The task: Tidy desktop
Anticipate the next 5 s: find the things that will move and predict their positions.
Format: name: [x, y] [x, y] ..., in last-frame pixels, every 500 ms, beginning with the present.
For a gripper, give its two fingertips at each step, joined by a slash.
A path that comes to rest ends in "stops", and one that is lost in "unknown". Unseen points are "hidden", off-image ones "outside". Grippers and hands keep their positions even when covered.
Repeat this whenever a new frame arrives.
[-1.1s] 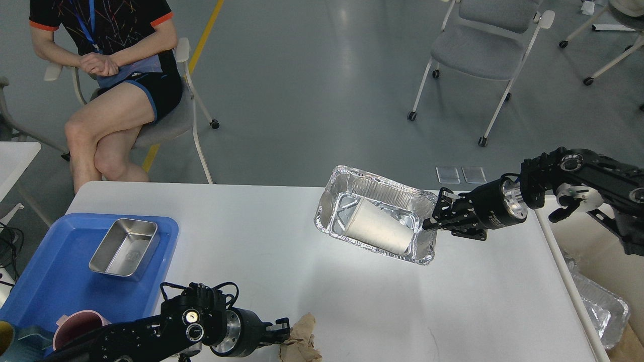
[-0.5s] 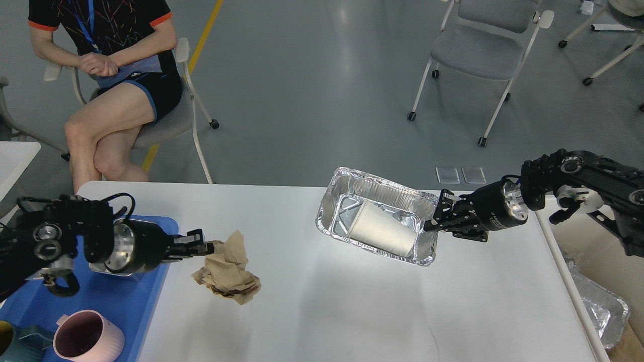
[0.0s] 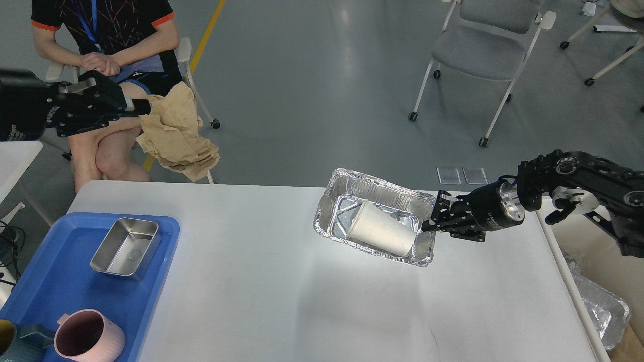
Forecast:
aluminum foil tray: [375, 218] [370, 213] [369, 213] [370, 214] [370, 213] [374, 211] [416, 177] [614, 191] [641, 245] [608, 312] [607, 313]
white paper cup: [380, 229] [375, 226] [376, 226] [381, 226] [381, 226] [384, 223] [423, 187] [617, 203] [641, 259] [602, 325] [602, 325]
crumpled brown paper: [177, 135] [267, 127] [355, 162] [355, 172] [356, 177] [359, 175] [403, 135] [618, 146] hidden [579, 289] hidden
robot's left gripper: [153, 112]/[153, 112] [246, 98]/[246, 98] [347, 147]/[347, 148] [332, 136]/[306, 161] [300, 103]/[288, 139] [188, 124]/[218, 152] [163, 140]/[197, 164] [183, 149]/[214, 175] [184, 151]/[215, 177] [187, 154]/[218, 180] [191, 150]/[223, 176]
robot's right gripper: [420, 227]/[420, 227] [414, 223]/[414, 223] [413, 220]/[413, 220] [415, 222]/[415, 222] [415, 222]/[415, 222] [418, 220]/[418, 220] [464, 185]/[464, 185] outside outside outside [536, 156]/[517, 191]

